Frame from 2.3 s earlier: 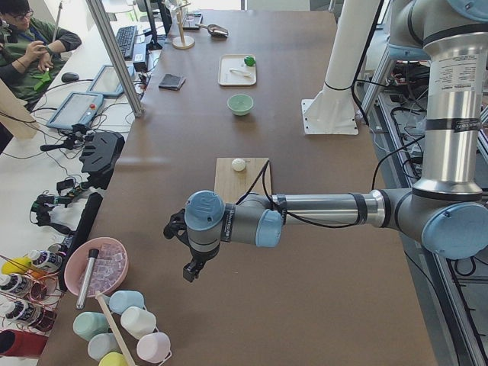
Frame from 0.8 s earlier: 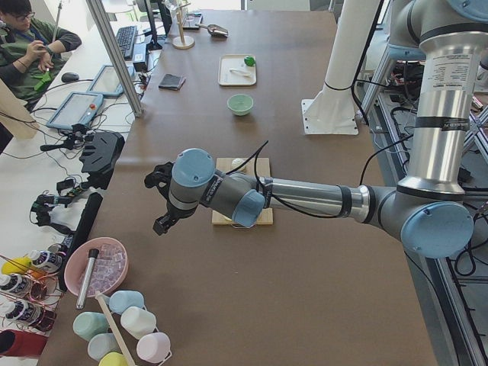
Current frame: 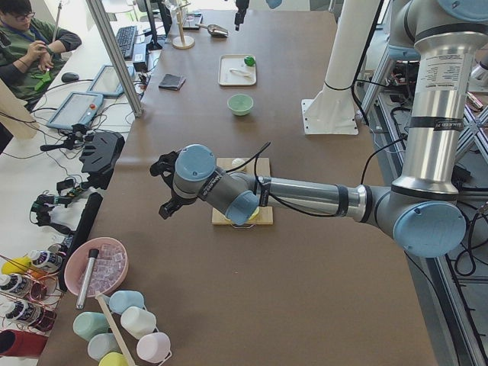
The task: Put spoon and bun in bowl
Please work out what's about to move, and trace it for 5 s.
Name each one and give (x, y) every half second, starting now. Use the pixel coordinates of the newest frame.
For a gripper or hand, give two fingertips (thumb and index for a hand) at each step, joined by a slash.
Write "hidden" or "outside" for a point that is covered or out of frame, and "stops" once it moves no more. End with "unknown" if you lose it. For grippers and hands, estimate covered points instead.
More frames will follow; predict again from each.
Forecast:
white spoon: (241, 72) (241, 72) (241, 72) (241, 72) (241, 72) (241, 72) (240, 76) (239, 82) (238, 88) (240, 93) (241, 98)
robot's right gripper: (236, 32)/(241, 25) (231, 57)/(236, 50) (230, 69)/(234, 63) (232, 72)/(235, 68) (233, 73)/(235, 70) (234, 74)/(236, 71) (233, 72)/(234, 71) (230, 74)/(232, 73) (228, 87)/(230, 86) (231, 93)/(234, 92) (234, 94)/(236, 93)

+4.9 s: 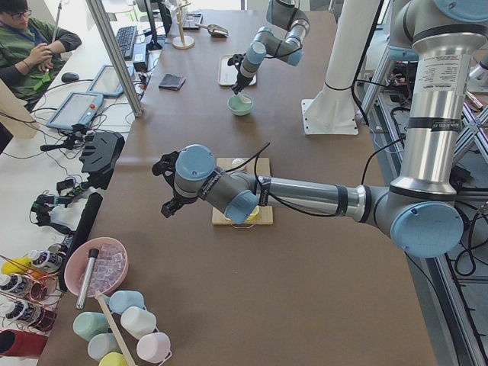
white bun: (239, 164) hidden hidden hidden hidden (239, 164) (239, 164) (237, 151) (235, 135) (232, 118) (237, 106)
hand on the left: (47, 44)/(52, 50) (47, 44)/(52, 50) (47, 43)/(52, 50) (47, 43)/(52, 50) (47, 44)/(52, 50) (47, 44)/(52, 50) (47, 44)/(52, 50) (43, 50)/(49, 56) (38, 57)/(45, 64) (33, 64)/(41, 72) (29, 56)/(37, 61)
hand on the right: (51, 66)/(44, 72) (51, 66)/(44, 71) (51, 66)/(44, 71) (51, 66)/(44, 71) (51, 66)/(44, 71) (51, 66)/(44, 71) (51, 66)/(44, 71) (49, 62)/(42, 67) (46, 58)/(38, 62) (43, 53)/(35, 58) (33, 34)/(27, 34)
robot's left gripper: (172, 212)/(193, 195) (172, 212)/(193, 195) (176, 206)/(195, 187) (193, 183)/(206, 163) (216, 168)/(225, 151) (230, 168)/(239, 153) (233, 171)/(242, 157) (235, 170)/(243, 159) (234, 158)/(238, 153) (230, 124)/(232, 122) (236, 103)/(237, 101)
robot's right gripper: (234, 94)/(236, 93) (230, 94)/(238, 90) (220, 78)/(232, 71) (225, 44)/(232, 36) (234, 19)/(235, 12) (243, 3)/outside stops

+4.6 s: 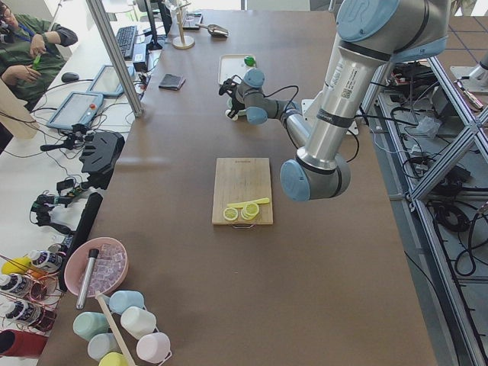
white bun: (232, 114) (239, 104) (239, 105) (239, 107) (239, 108) hidden hidden hidden (239, 108) stops
hand on the left: (31, 66)/(40, 74) (28, 54)/(36, 57) (30, 53)/(38, 57) (32, 54)/(40, 59) (34, 54)/(43, 60) (37, 55)/(45, 60) stops
hand on the right: (42, 52)/(34, 56) (31, 29)/(25, 27) (27, 29)/(22, 28) (24, 31)/(20, 33) (23, 34)/(18, 37) (23, 37)/(18, 40) (24, 40)/(18, 42) (25, 41)/(18, 43) (25, 41)/(19, 45) (27, 43)/(21, 47) (28, 46)/(23, 50)
robot's left gripper: (230, 118)/(232, 116) (237, 101)/(239, 99) (236, 100)/(241, 92) (235, 101)/(243, 89) (234, 99)/(243, 87) (217, 115)/(227, 104) (182, 164)/(199, 151) (182, 241)/(198, 220) (193, 265)/(203, 239) (205, 261)/(215, 235) (207, 261)/(216, 235)
robot's right gripper: (245, 1)/outside (245, 1)/outside (246, 2)/outside (246, 2)/outside (246, 2)/outside (254, 5)/outside (262, 7)/(262, 1) stops

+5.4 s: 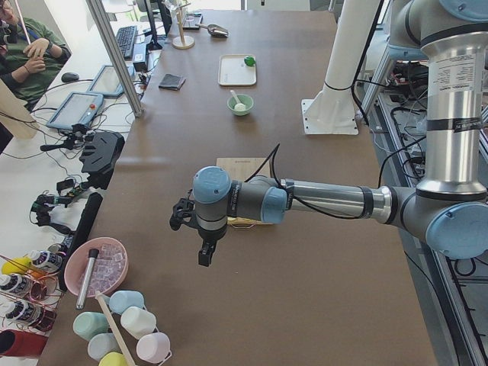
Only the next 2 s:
hand on the right: (30, 47)/(24, 52) (29, 48)/(23, 54) (30, 45)/(23, 49) (31, 42)/(24, 44) (31, 39)/(24, 40)

